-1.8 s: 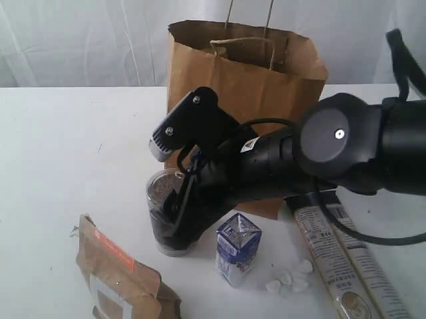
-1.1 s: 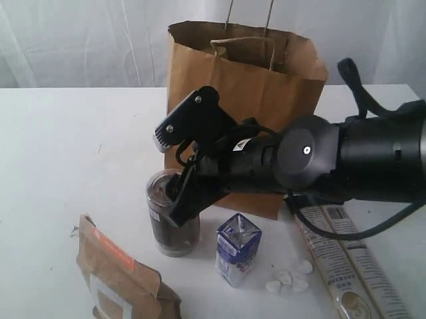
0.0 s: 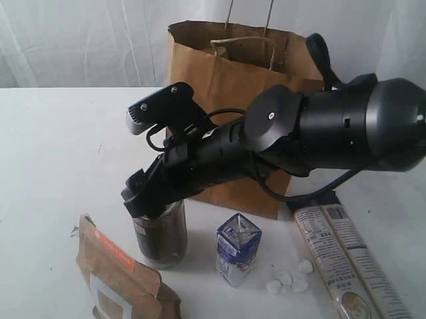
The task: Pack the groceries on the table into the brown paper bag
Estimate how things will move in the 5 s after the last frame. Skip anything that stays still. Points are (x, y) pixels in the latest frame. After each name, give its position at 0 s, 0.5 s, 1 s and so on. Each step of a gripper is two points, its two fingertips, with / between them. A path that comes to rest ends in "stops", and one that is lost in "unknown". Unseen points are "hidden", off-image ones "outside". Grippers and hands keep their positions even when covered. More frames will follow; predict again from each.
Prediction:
clear jar with dark contents: (160, 226) (156, 197) (145, 126) (135, 55) (170, 23) (235, 16) (267, 29) (248, 72) hidden hidden hidden
robot's right gripper: (126, 199)/(170, 168) (120, 208)/(174, 169) (134, 220)/(169, 187) (101, 113)/(149, 80) outside outside outside (225, 38)/(263, 22) (228, 49)/(265, 31) (222, 50)/(269, 30) (225, 19)/(278, 0)

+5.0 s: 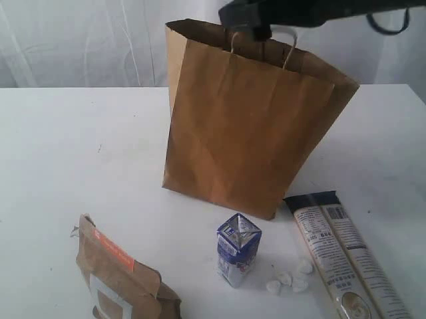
brown pouch with orange label: (124, 280) (124, 280) (124, 280) (124, 280) (124, 280) (124, 280) (124, 280) (124, 280) (124, 280) (124, 280) (116, 241)
robot's right gripper: (225, 19)/(278, 0) outside outside (291, 197)/(291, 197) (191, 247)/(199, 233) (192, 253)/(201, 236) (124, 233)/(157, 187) (107, 247)/(141, 200) (103, 266)/(138, 220) (117, 294)/(144, 253) (131, 281)/(136, 275)

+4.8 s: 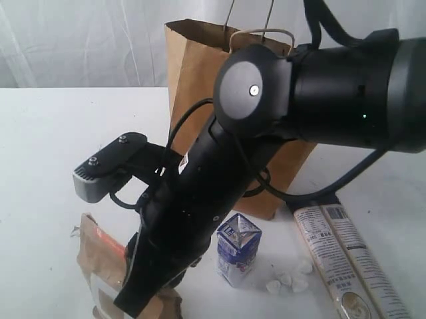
brown pouch with orange label: (125, 280) (101, 184) (78, 88) (144, 10) (254, 3) (254, 17) (249, 30) (249, 42) (250, 46) (253, 46) (256, 45)
robot's right gripper: (127, 294)/(142, 272) (129, 271)/(130, 270) (57, 100)/(58, 99) outside outside outside outside (234, 7)/(236, 5) (215, 30)/(238, 15) (207, 24)/(233, 11) outside

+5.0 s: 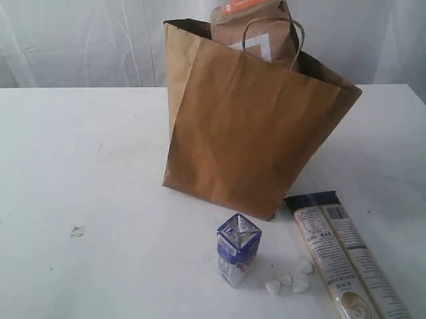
long spaghetti packet: (347, 263) (347, 263) (347, 263) (347, 263) (347, 263) (347, 263) (347, 263) (347, 263) (352, 258) (380, 231) (408, 204)
robot's right gripper: outside outside (397, 15)/(398, 15) outside (357, 228)/(413, 216) (309, 234)/(365, 224) (295, 230)/(348, 214) (295, 238)/(347, 222) (311, 240)/(333, 234) (318, 240)/(336, 233) (392, 189)/(408, 181)

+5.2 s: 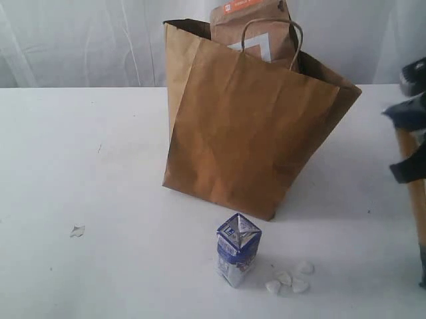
long spaghetti packet: (419, 193) hidden hidden hidden (242, 6) (236, 10) (231, 12) (234, 12) (226, 10) (227, 6) (235, 2)

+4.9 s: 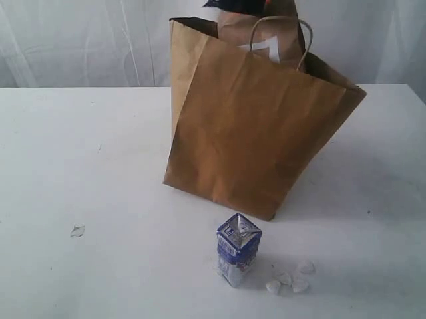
brown pouch with orange label: (262, 45) (262, 46) (262, 46) (261, 47) (257, 47) (253, 47) (247, 48) (236, 48) (225, 48) (220, 49) (216, 50)
long spaghetti packet: (236, 1) (231, 6) (225, 10) (219, 15) (207, 25) (195, 35) (183, 47) (176, 63) (168, 80) (168, 94) (169, 108)
brown paper bag with handles: (252, 121) (250, 122) (248, 122) (246, 123) (242, 122) (239, 121) (235, 121) (228, 122) (221, 123) (219, 125) (218, 128)
robot's right gripper: outside outside outside outside outside outside (138, 3)/(149, 1) (139, 43)/(149, 41) (138, 85)/(146, 83) (150, 109)/(157, 106) (155, 124)/(164, 121)

